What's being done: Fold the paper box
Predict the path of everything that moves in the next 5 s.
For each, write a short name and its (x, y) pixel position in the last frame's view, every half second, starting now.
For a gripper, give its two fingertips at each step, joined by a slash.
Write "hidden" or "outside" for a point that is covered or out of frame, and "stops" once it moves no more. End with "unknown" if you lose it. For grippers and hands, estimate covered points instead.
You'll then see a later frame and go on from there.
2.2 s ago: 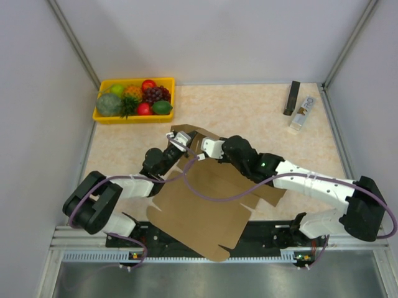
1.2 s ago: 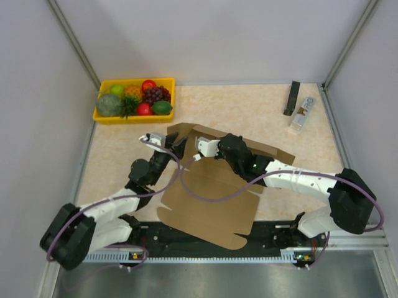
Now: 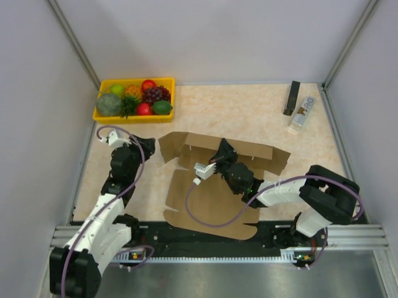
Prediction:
robot's left gripper: (146, 144)/(153, 139) (155, 144)/(158, 142) (168, 141)/(169, 140) (166, 145)/(170, 144) (168, 151)/(178, 151) (165, 152)/(171, 152) (169, 153)/(169, 153) (180, 160)/(180, 160) (182, 164)/(188, 164) (172, 159)/(177, 160) (154, 148)/(166, 146)

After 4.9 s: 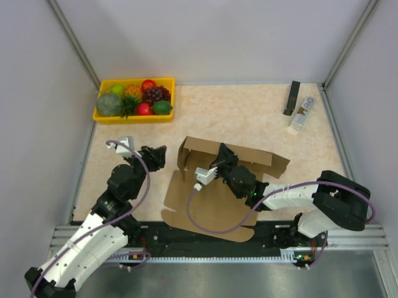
robot's left gripper: (153, 148)/(165, 147) (170, 158)/(178, 160) (177, 155)/(186, 158) (179, 153)/(187, 157) (178, 153)/(187, 156) (182, 150)/(188, 153) (180, 150)/(188, 153) (180, 149)/(190, 152) (185, 146)/(190, 148) stops
robot's right gripper: (221, 144)/(221, 144) (221, 144)/(221, 144) (221, 145)/(221, 145) (222, 146)/(222, 146) (222, 148)/(222, 147) (213, 146)/(214, 141) (212, 145)/(212, 145) (211, 144)/(211, 144) stops

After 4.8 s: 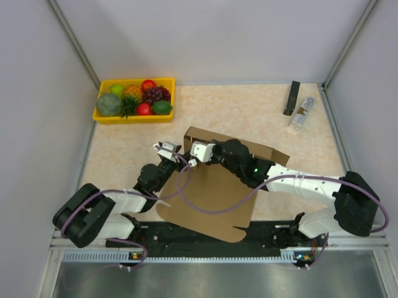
robot's left gripper: (182, 145)/(192, 150) (187, 142)/(194, 145) (187, 138)/(196, 141) (189, 138)/(190, 139) (189, 139)/(192, 139) (189, 138)/(193, 139) (186, 148)/(190, 149) (188, 144)/(188, 144) (188, 149)/(188, 149) (188, 151)/(188, 151) (183, 154)/(189, 155)
robot's right gripper: (212, 140)/(212, 140) (212, 142)/(212, 142) (211, 142)/(211, 142) (210, 143)/(210, 142) (209, 143)/(210, 142) (211, 142)/(212, 141) (209, 143)/(209, 143) (208, 142)/(208, 142) (206, 149)/(209, 142) (213, 148)/(216, 140) (214, 142)/(214, 142)

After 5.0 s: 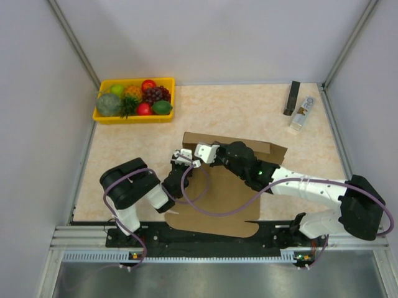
robot's left gripper: (182, 154)/(189, 156) (181, 148)/(190, 149) (189, 144)/(189, 145) (186, 147)/(191, 148) (180, 156)/(188, 158) (188, 150)/(188, 150) (178, 161)/(191, 164) (171, 154)/(183, 158) (160, 140)/(175, 137) (174, 141)/(185, 138) (177, 142)/(184, 141)

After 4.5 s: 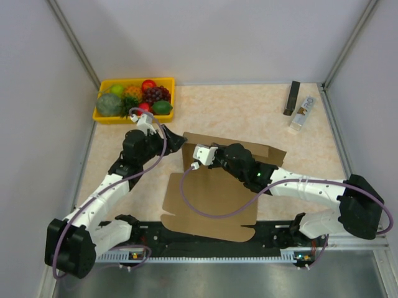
brown cardboard box: (219, 186) (218, 187) (218, 187) (219, 185) (220, 183) (221, 183) (221, 183) (223, 183) (222, 182) (216, 178) (212, 169)
robot's left gripper: (174, 142)/(185, 138) (178, 142)/(183, 141) (177, 145)/(182, 144) (164, 148)/(176, 147) (160, 156)/(171, 155) (158, 164)/(171, 163) (170, 166)/(179, 165) (171, 169)/(180, 169) (172, 160)/(181, 160) (170, 126)/(183, 123) (173, 128)/(186, 125)
robot's right gripper: (212, 144)/(213, 144) (212, 145)/(212, 144) (211, 147)/(211, 146) (211, 147)/(214, 139) (213, 135)/(217, 128) (216, 133)/(220, 127) (218, 130)/(220, 127) (225, 129)/(227, 127) (223, 127)/(224, 125) (215, 126)/(215, 125) (210, 121)/(210, 120)

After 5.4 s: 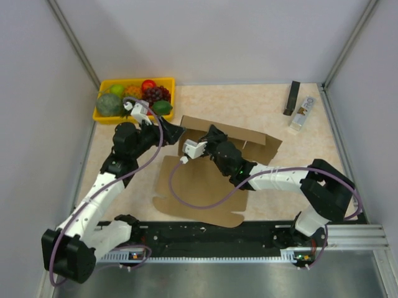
robot's left gripper: (171, 128)/(184, 127) (175, 124)/(187, 121) (180, 129)/(185, 129) (180, 131)/(184, 131) stops
robot's right gripper: (211, 126)/(211, 125) (210, 130)/(210, 129) (209, 134)/(210, 130) (220, 151)/(235, 132) (239, 154)/(262, 149) (241, 138)/(256, 142) (241, 143)/(253, 148) (240, 143)/(246, 146) (242, 143)/(242, 143) (240, 142)/(242, 144) (257, 148)/(268, 153)

